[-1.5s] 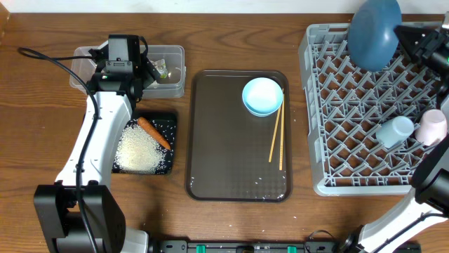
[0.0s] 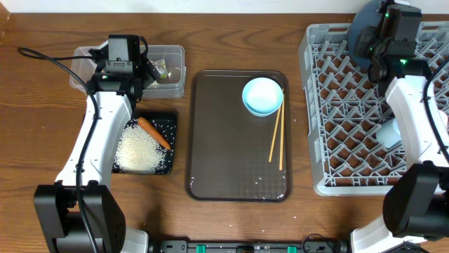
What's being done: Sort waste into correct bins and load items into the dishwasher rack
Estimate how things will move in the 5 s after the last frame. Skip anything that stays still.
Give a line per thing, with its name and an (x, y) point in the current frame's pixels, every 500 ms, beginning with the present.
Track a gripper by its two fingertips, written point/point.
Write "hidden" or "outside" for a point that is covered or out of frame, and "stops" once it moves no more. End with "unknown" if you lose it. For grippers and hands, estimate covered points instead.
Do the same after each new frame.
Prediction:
large dark blue bowl: (374, 34) (381, 40) (388, 46) (389, 52) stops
robot's right gripper: (370, 32)/(381, 35) (385, 39)/(398, 42) (412, 31)/(431, 37) (409, 32)/(430, 39) (306, 40)/(335, 43) (237, 85)/(262, 77) (239, 100)/(257, 95) (232, 103)/(254, 94) (236, 109)/(257, 102) (239, 109)/(245, 107) (244, 107)/(244, 107)

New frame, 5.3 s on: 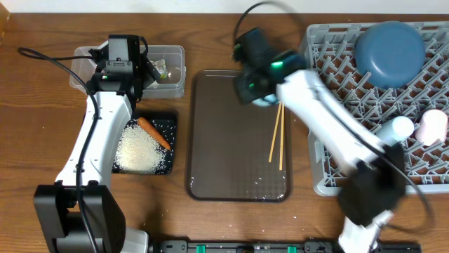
small light blue bowl: (265, 86) (293, 96) (322, 106) (344, 115) (341, 119) (346, 120) (334, 121) (334, 123) (339, 124) (341, 131) (342, 134)
robot's right gripper: (250, 87)/(250, 87) (333, 73)/(333, 73) (362, 90)/(362, 90) (349, 110)/(349, 110) (347, 113)/(347, 113) (355, 112)/(355, 112) (338, 110)/(338, 110) (340, 114)/(340, 114) (349, 118)/(349, 118) (363, 114)/(367, 122) (384, 109)/(400, 120)

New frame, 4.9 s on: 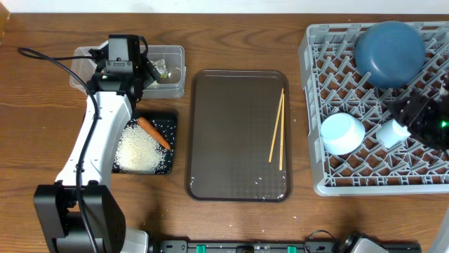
robot's right gripper: (389, 105)/(403, 117) (327, 120)/(351, 125) (325, 120)/(346, 125) (343, 125)/(343, 125) (340, 136)/(340, 136) (349, 125)/(349, 125) (270, 120)/(305, 119) (262, 129)/(277, 131) (259, 140)/(273, 141) (261, 141)/(275, 142) (268, 141)/(268, 141)

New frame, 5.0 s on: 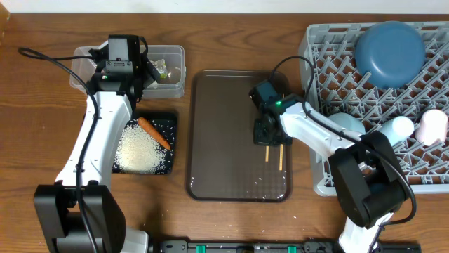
wooden chopstick: (269, 124) (307, 74) (327, 50) (326, 53) hidden hidden hidden hidden hidden hidden hidden
wooden chopstick: (282, 132) (282, 132) (282, 132) (282, 132) (282, 132) (282, 132) (282, 132) (279, 132) (276, 132) (274, 104) (333, 61)
robot's right gripper: (268, 141)/(268, 141) (306, 78)/(306, 78) (323, 72)/(323, 72) (325, 76)/(325, 76) (324, 81)/(328, 80) (304, 88)/(315, 88) (273, 121)/(286, 121) (271, 135)/(284, 136) (274, 138)/(275, 138) (276, 108)/(276, 108) (332, 69)/(332, 69)

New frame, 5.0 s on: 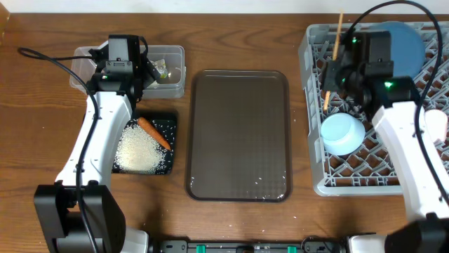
wooden chopstick: (333, 61) (325, 74) (319, 81) stops
robot's right gripper: (332, 69)/(332, 69) (325, 71)/(335, 72) (320, 83)/(332, 85) (330, 135)/(345, 137) (321, 157)/(354, 166) (321, 158)/(353, 168) (325, 164)/(357, 176) (321, 143)/(353, 144) (320, 146)/(356, 142) stops

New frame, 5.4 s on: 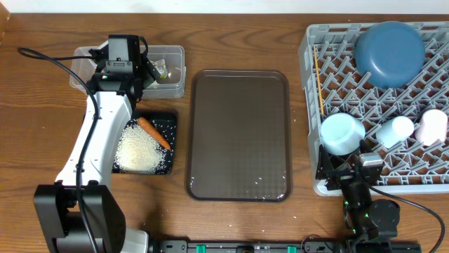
robot's left gripper: (113, 91)/(142, 70) (113, 91)/(142, 70) (104, 100)/(134, 77) (102, 153)/(132, 129) (108, 159)/(136, 138) (110, 149)/(144, 137) (118, 146)/(154, 141) stops

